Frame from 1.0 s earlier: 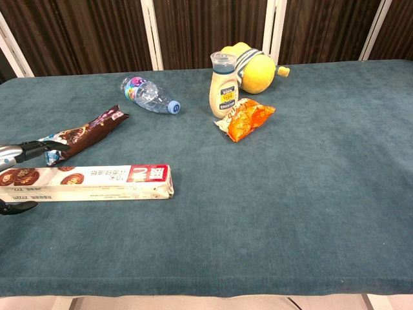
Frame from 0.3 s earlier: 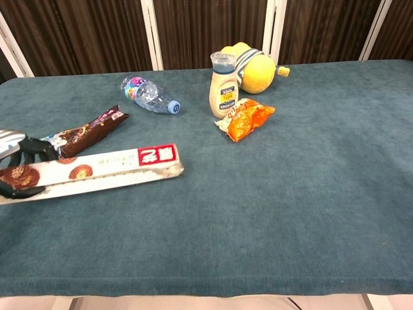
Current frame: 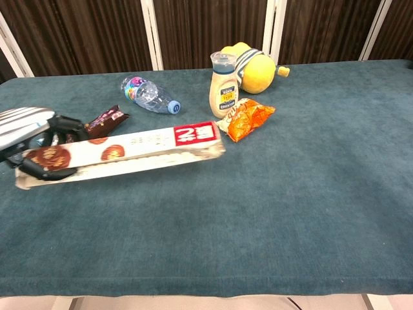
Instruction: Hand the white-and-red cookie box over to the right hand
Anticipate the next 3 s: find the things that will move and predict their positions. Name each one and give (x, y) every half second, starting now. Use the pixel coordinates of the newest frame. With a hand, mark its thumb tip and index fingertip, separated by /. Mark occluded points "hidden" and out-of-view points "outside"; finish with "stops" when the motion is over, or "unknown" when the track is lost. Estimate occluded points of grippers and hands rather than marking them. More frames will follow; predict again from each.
long white-and-red cookie box: (121, 155) (177, 148) (185, 138) (197, 133) (297, 141) (327, 157) (327, 158)
left hand: (77, 170)/(89, 139) (128, 162)/(140, 131) (136, 155)/(146, 123) (128, 150)/(149, 115) outside outside outside
right hand: outside (284, 138)/(250, 74) (239, 142)/(209, 97) (248, 135)/(233, 106) (339, 146)/(325, 120) (392, 151)/(371, 118) (412, 132)/(405, 103)

